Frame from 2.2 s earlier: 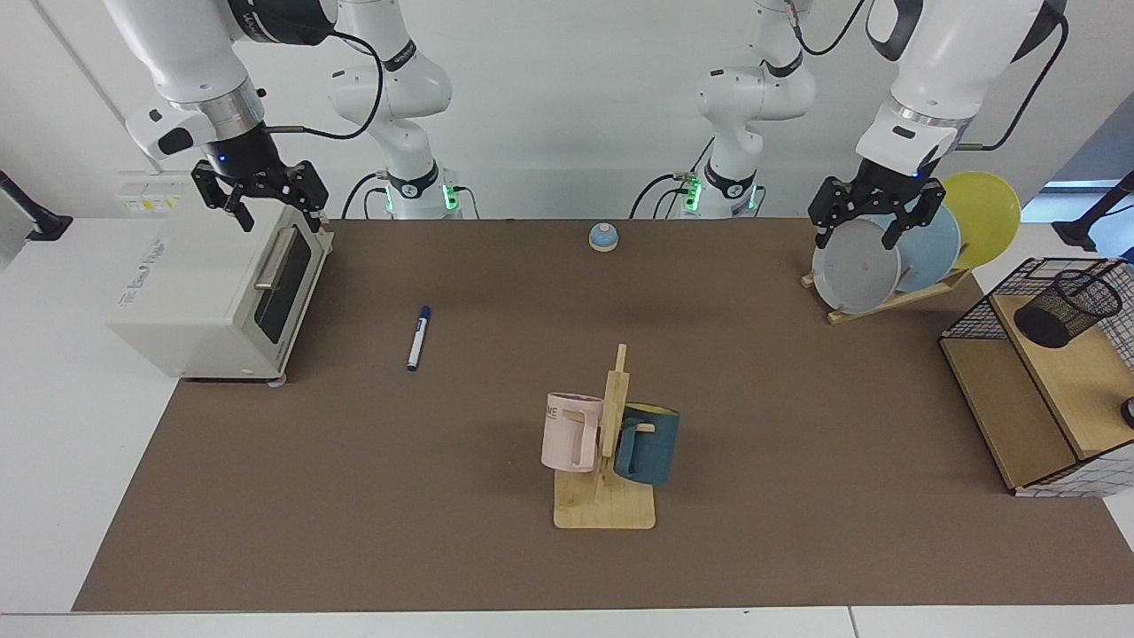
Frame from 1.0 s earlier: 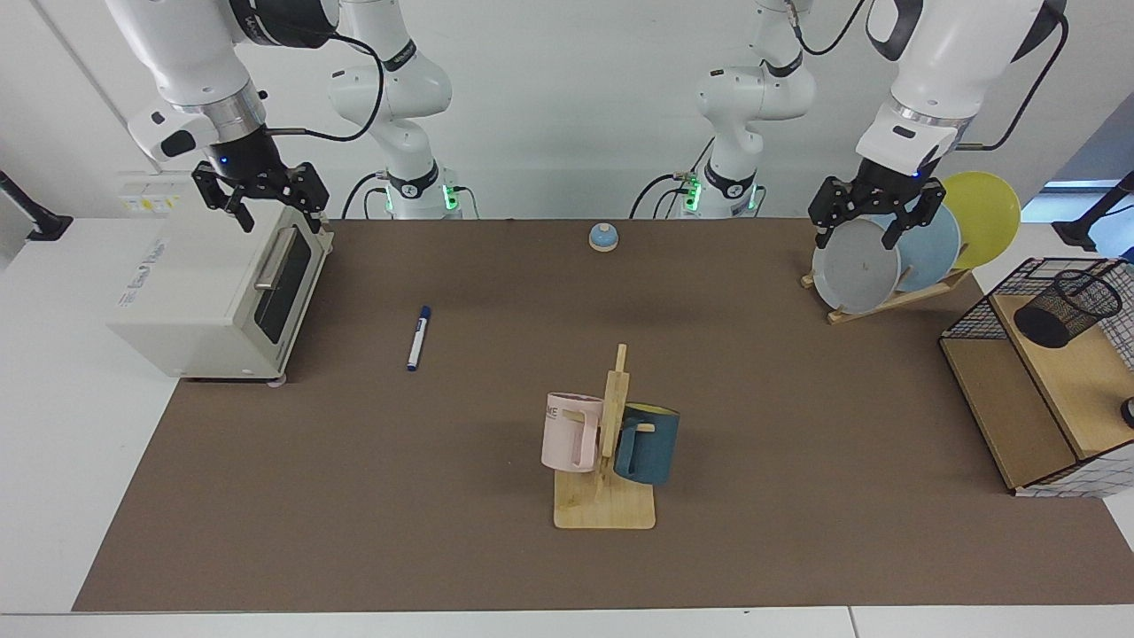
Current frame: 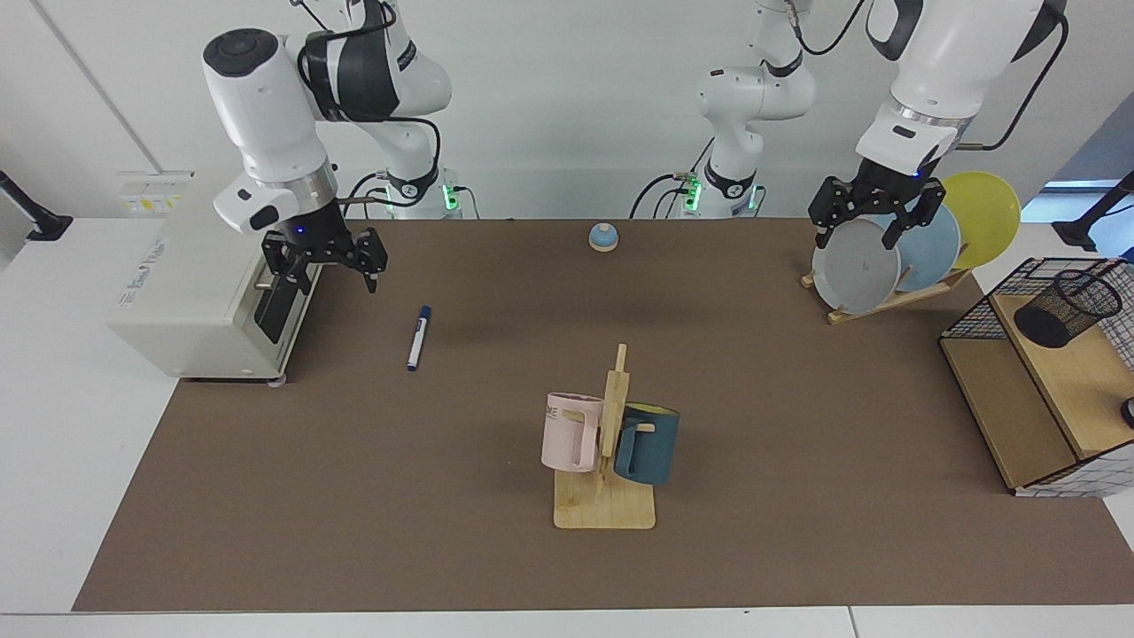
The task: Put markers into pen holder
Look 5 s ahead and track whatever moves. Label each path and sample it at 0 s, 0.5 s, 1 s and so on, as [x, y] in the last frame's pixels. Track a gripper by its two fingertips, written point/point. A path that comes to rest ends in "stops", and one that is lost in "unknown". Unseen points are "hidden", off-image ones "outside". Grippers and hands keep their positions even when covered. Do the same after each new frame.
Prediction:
white marker with blue cap: [418, 339] [418, 339] [418, 339] [418, 339] [420, 339] [429, 337] [486, 323] [561, 296] [616, 272] [640, 265] [650, 262]
robot's left gripper: [822, 245]/[885, 246] [813, 234]/[874, 235] [746, 219]/[808, 230] [728, 220]/[781, 250] [733, 224]/[770, 263] [715, 216]/[740, 260] [703, 214]/[724, 259] [702, 219]/[724, 264] [684, 222]/[711, 265] [654, 201]/[682, 236] [655, 215]/[682, 250]
robot's right gripper: [312, 294]/[373, 291] [362, 342]/[413, 343] [380, 351]/[426, 354] [389, 356]/[434, 359] [404, 359]/[431, 361] [414, 363]/[422, 364] [470, 346]/[477, 349] [544, 317]/[551, 321] [593, 294]/[597, 300] [615, 284]/[618, 291] [623, 281]/[626, 288]

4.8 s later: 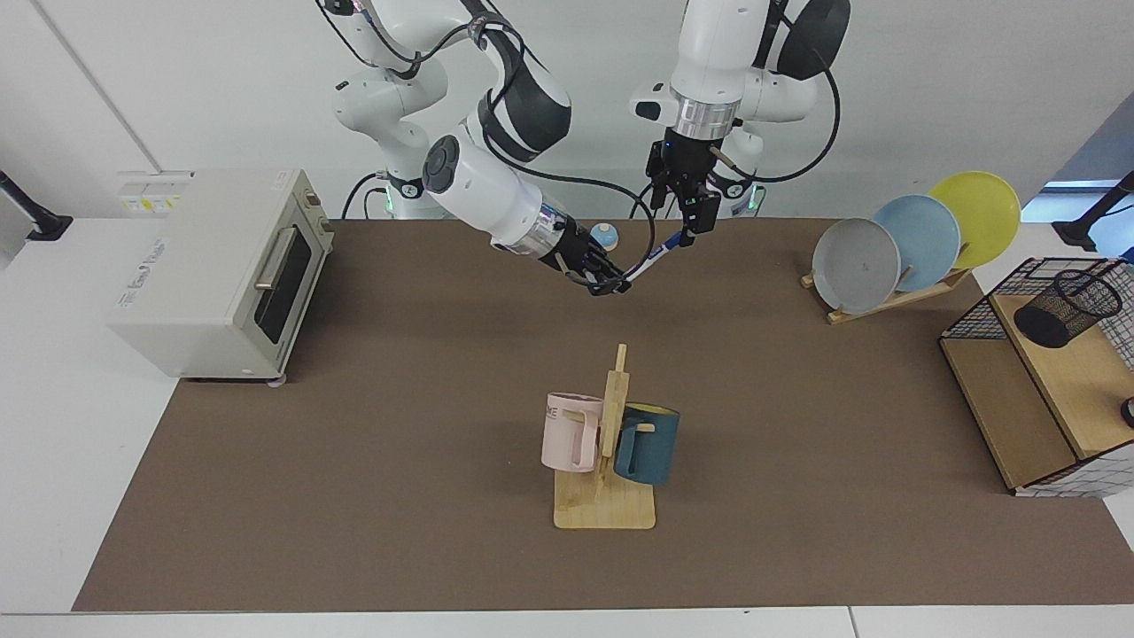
white marker with blue cap: [650, 262] [650, 262] [650, 262] [650, 262] [696, 277] [812, 295] [954, 278] [1038, 266] [1109, 266] [1123, 270] [1103, 285]
robot's left gripper: [656, 209]/[683, 244] [657, 220]/[680, 251] [663, 241]/[671, 252] [668, 244]/[672, 251] [705, 250]/[711, 257] [825, 267]/[834, 273] [979, 251]/[989, 257] [1080, 226]/[1091, 232] outside outside outside
robot's right gripper: [623, 281]/[626, 288] [623, 281]/[625, 288] [623, 281]/[626, 288] [621, 278]/[627, 291] [584, 275]/[609, 306] [479, 303]/[526, 317] [362, 304]/[425, 305] [297, 261]/[359, 259] [280, 242]/[343, 241] stops

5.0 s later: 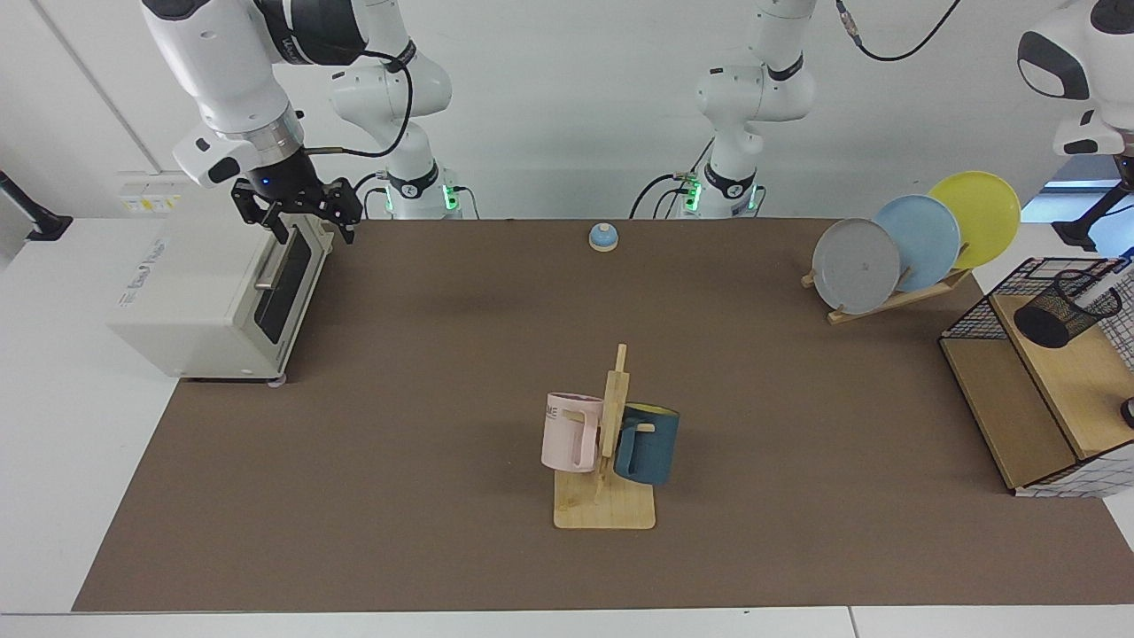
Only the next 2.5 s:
white marker with blue cap: [1102, 285] [1077, 294] stops
robot's left gripper: outside [1119, 224]/outside [965, 259]/[1005, 300] [834, 268]/[881, 302] [812, 276]/[874, 292] [829, 278]/[893, 284]

